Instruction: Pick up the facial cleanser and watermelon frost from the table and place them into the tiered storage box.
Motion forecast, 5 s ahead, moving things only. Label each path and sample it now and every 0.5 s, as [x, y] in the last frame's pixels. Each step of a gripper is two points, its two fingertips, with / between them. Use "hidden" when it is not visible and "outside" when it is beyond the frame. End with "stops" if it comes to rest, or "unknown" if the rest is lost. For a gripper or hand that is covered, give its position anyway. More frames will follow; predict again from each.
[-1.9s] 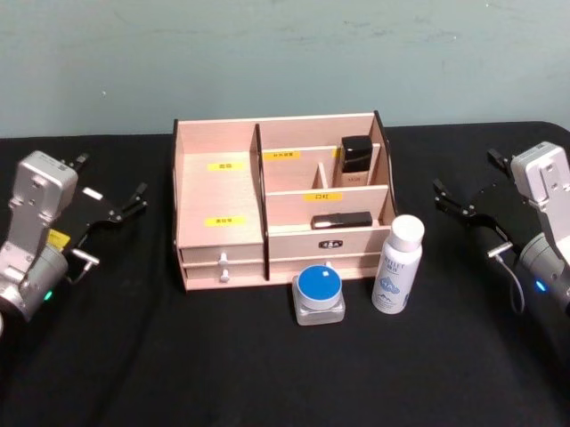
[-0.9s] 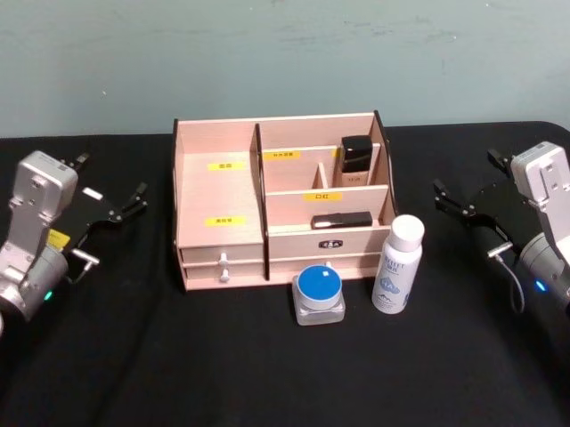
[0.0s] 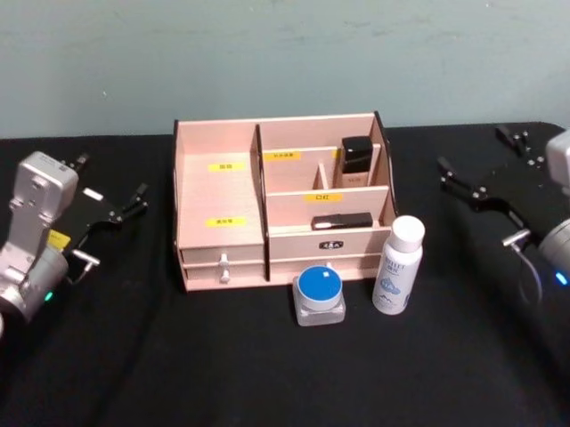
white bottle with white cap: [397, 266] [397, 266] [397, 266] [397, 266] [397, 266] [397, 266] [397, 266] [399, 267] [400, 267] [399, 253] [383, 210]
robot's right gripper: [444, 162]/[500, 131] [445, 165]/[506, 125] [417, 250]/[470, 208] [412, 285]/[459, 249] [396, 280]/[440, 246] [378, 269]/[421, 235] [375, 268]/[418, 233] [382, 260]/[410, 238] [383, 260]/[409, 238] [381, 250]/[408, 226] [363, 207]/[391, 179]

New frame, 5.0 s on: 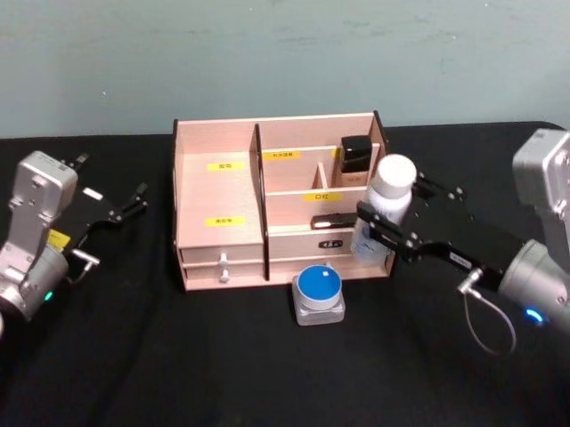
white bottle with white cap: [383, 210] [339, 157] [318, 141] [311, 138] [307, 138] [303, 142] [300, 152] [297, 162] stops
robot's right gripper: [363, 207]/[391, 179] [319, 155]/[347, 127] [296, 136]/[323, 111] [294, 132]/[321, 108] [289, 131]/[315, 108] [286, 141]/[311, 118] [285, 160]/[309, 139] [285, 160]/[309, 139] [280, 166]/[318, 132] [295, 163]/[338, 122] [309, 230]/[354, 183]

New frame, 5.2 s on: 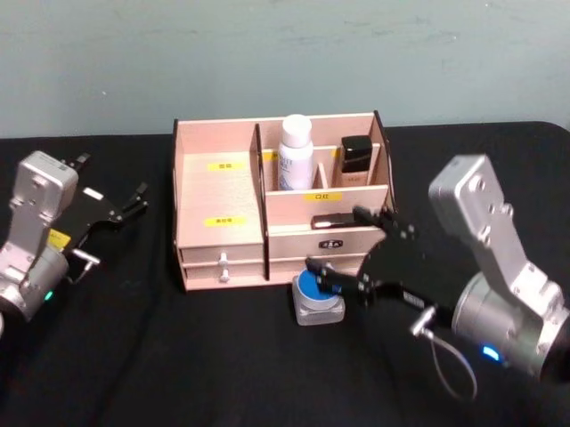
clear jar with blue lid: [319, 295] [319, 295] [319, 295] [319, 295] [319, 295] [319, 295] [319, 297] [317, 297] [300, 277] [273, 246] [246, 214]
robot's right gripper: [313, 268]/[358, 220] [329, 324]/[374, 283] [316, 315]/[359, 278] [304, 306]/[347, 269] [298, 304]/[341, 267] [295, 302]/[337, 265] [300, 297]/[332, 269] [301, 296]/[332, 269] [286, 279]/[317, 249] [234, 237]/[267, 201] [217, 212]/[249, 180]

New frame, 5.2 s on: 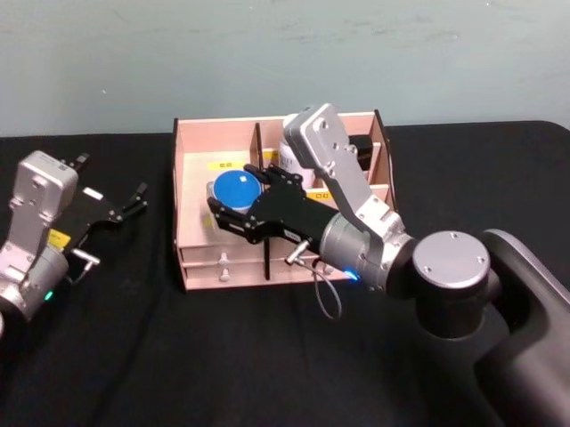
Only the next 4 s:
robot's right gripper: [216, 203]/[248, 173] [214, 197]/[246, 169] [212, 198]/[247, 168] [209, 197]/[253, 158] [238, 159]/[287, 114] [358, 106]/[420, 66] [446, 110]/[513, 82] [457, 153]/[519, 132] [456, 161]/[516, 140]

